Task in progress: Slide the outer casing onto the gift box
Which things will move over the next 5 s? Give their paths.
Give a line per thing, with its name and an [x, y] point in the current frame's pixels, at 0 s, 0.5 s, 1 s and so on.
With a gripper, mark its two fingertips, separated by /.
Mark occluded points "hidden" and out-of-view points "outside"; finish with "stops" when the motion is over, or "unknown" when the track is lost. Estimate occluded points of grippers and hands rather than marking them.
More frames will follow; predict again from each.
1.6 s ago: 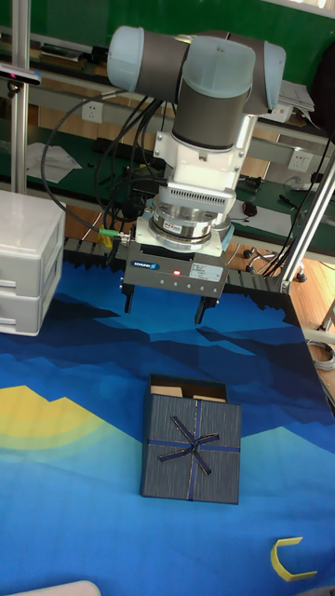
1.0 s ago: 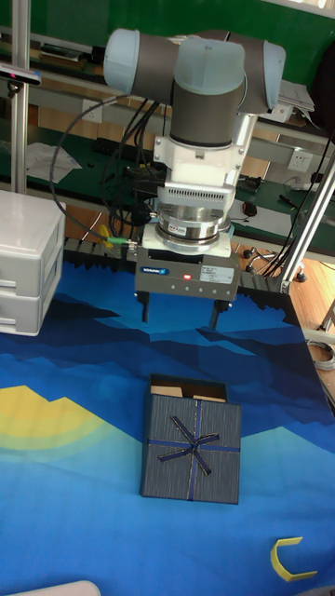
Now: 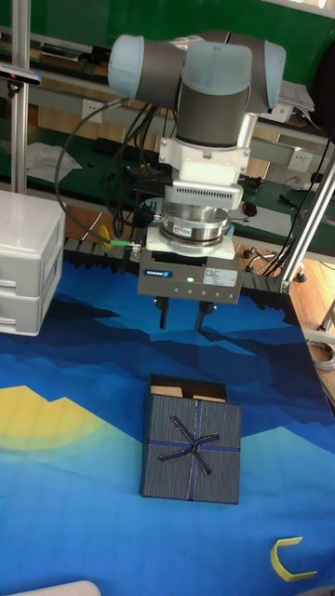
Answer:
robot gripper: [163, 328]/[197, 330] [167, 325]/[191, 327] [170, 323]/[185, 324] [174, 321]/[181, 322] [177, 321]/[185, 322] [185, 337]/[193, 338] [186, 340]/[195, 341] [186, 340]/[194, 341] [185, 339]/[194, 340] [187, 342]/[195, 343] [189, 345]/[197, 345]

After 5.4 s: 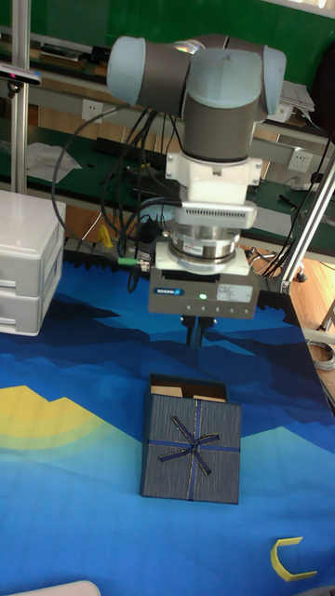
robot gripper: [190, 346]/[198, 347] [200, 384]/[209, 385] [210, 423]/[220, 424] [209, 424]/[218, 425] [207, 425]/[217, 426] [203, 443]/[212, 444] [196, 474]/[205, 475] [189, 504]/[198, 505] [192, 510]/[202, 511] [194, 502]/[204, 503] [194, 482]/[203, 483]

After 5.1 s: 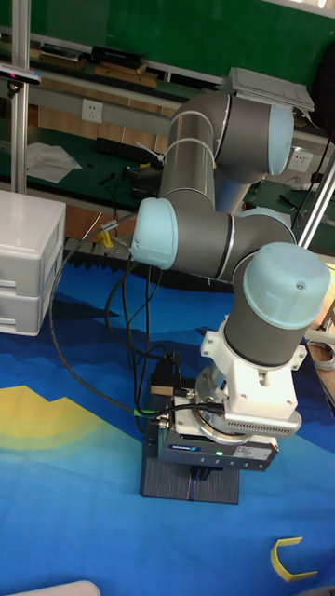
robot gripper: [194, 478]/[203, 479] [201, 496]/[210, 497] [194, 511]/[203, 512] [187, 525]/[196, 526] [181, 527]/[190, 528] [176, 525]/[185, 526] [178, 525]/[186, 525] [179, 524]/[188, 525] [179, 521]/[188, 522] [178, 514]/[186, 514] [176, 507]/[185, 508]

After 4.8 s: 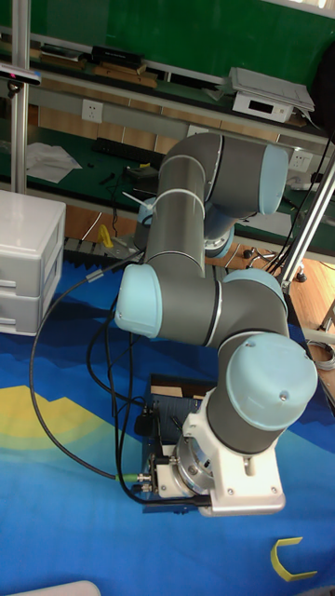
dark blue lid with ribbon bow: [193, 449] [192, 445] [192, 442] [192, 439] [192, 437] [192, 435] [192, 434] [193, 433] [193, 429] [193, 425] [193, 422]
robot gripper: [176, 509]/[185, 510] [176, 504]/[184, 505] [176, 500]/[184, 500] [176, 495]/[185, 496] [177, 492]/[185, 492] [179, 489]/[187, 489] [180, 486]/[189, 486] [184, 482]/[193, 482] [184, 477]/[193, 477] [184, 472]/[193, 472] [184, 469]/[192, 469]

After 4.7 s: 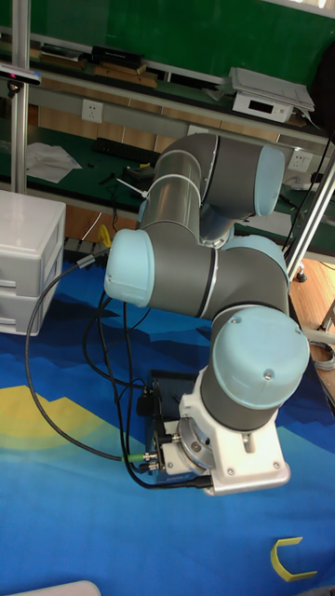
dark blue lid with ribbon bow: [193, 424] [193, 421] [193, 419] [193, 416] [192, 414] [192, 411] stops
robot gripper: [184, 471]/[193, 471] [184, 467]/[192, 467] [183, 464]/[192, 464] [183, 460]/[191, 460] [181, 456]/[190, 456] [180, 452]/[188, 452] [190, 459]/[198, 459] [200, 465]/[208, 465] [203, 465]/[212, 465] [202, 461]/[211, 461] [202, 457]/[210, 457]

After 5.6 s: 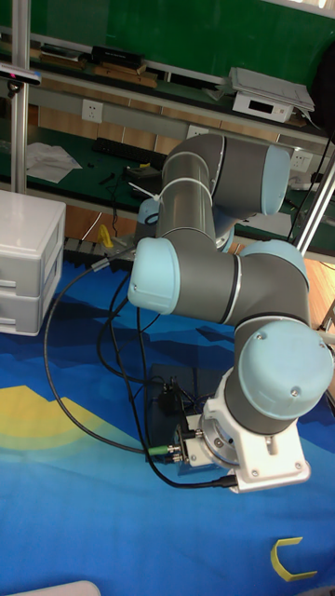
robot gripper: [201, 452]/[209, 452] [201, 448]/[209, 448] [200, 443]/[208, 443] [199, 439]/[208, 439] [198, 434]/[207, 434] [198, 434]/[206, 434] [198, 435]/[206, 435] [203, 436]/[211, 436] [208, 437]/[217, 437] [204, 433]/[213, 433] [189, 420]/[197, 422]

